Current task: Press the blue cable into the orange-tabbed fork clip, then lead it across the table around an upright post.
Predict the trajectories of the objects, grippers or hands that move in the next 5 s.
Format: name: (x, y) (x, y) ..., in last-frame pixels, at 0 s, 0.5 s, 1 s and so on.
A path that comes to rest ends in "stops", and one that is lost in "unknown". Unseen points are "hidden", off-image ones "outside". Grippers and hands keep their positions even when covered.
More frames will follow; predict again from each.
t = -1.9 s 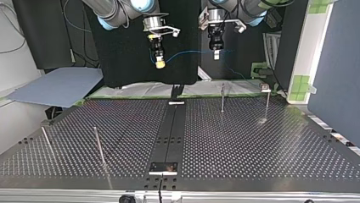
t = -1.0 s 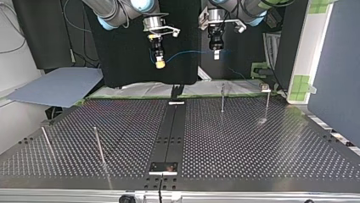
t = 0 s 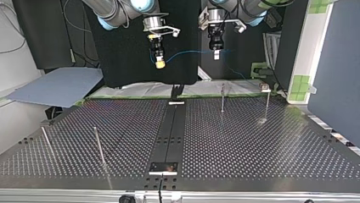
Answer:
blue cable: (200, 52) (200, 52) (200, 52) (200, 52) (200, 52) (200, 52) (202, 52) (205, 49) (205, 52) (208, 60) (211, 68)
robot's left gripper: (217, 59) (217, 59) (217, 59) (217, 59) (217, 59) (217, 59) (219, 58) (220, 56) (220, 59) (224, 67) (230, 71)
robot's right gripper: (161, 64) (161, 64) (161, 64) (161, 64) (161, 64) (161, 65) (164, 63) (168, 52) (168, 56) (169, 70) (172, 76)

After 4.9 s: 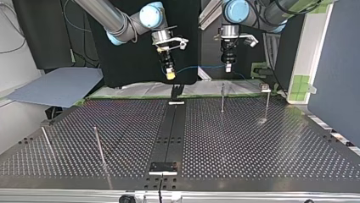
blue cable: (210, 67) (213, 69) (212, 73) (209, 79) (210, 81) (209, 81) (207, 83) (205, 83) (205, 83) (202, 84) (200, 84)
robot's left gripper: (229, 71) (239, 70) (236, 75) (233, 83) (236, 85) (234, 85) (233, 89) (234, 90) (232, 92) (238, 97) (238, 98)
robot's right gripper: (171, 75) (173, 77) (169, 79) (165, 82) (166, 82) (165, 83) (162, 84) (159, 85) (159, 86) (152, 94) (142, 99)

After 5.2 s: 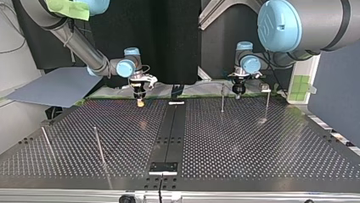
blue cable: (199, 85) (197, 88) (192, 95) (192, 92) (194, 93) stops
robot's left gripper: (238, 98) (240, 102) (241, 103) (242, 104) (241, 95) (238, 81) (233, 79) (232, 85) (227, 81) stops
robot's right gripper: (142, 102) (138, 108) (126, 111) (127, 111) (128, 111) stops

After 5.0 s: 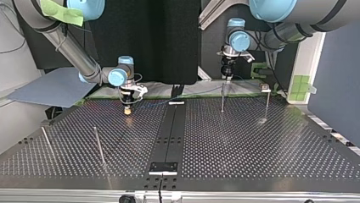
robot's left gripper: (226, 81) (226, 80) (226, 80) (226, 80) (220, 79) (213, 79) (211, 85) (210, 95) (209, 97) stops

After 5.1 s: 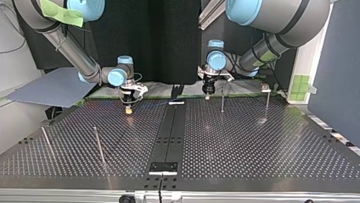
blue cable: (195, 98) (195, 98) (195, 98) (195, 100) (195, 102) (195, 103) (194, 106) (192, 109) (190, 114) (187, 121) (182, 127)
robot's left gripper: (208, 99) (208, 99) (205, 100) (202, 107) (199, 106) (197, 108) (197, 108) (193, 113) (191, 119) (188, 126) (182, 134)
robot's right gripper: (130, 109) (131, 110) (131, 109) (131, 111) (132, 113) (132, 117) (133, 123) (133, 127) (131, 134) (127, 141) (118, 149)

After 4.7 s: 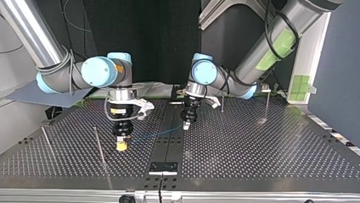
blue cable: (186, 123) (179, 130) (173, 137) (168, 141) (165, 145) (165, 147) (164, 149) (163, 147) (162, 141) (164, 138) (166, 135)
robot's left gripper: (186, 129) (179, 138) (171, 144) (165, 150) (165, 160) (170, 164) (166, 163) (160, 152) (158, 149) (156, 145) (159, 143)
robot's right gripper: (123, 144) (112, 152) (99, 155) (84, 156) (75, 156) (70, 155) (62, 153) (61, 148) (73, 138) (83, 129) (88, 124)

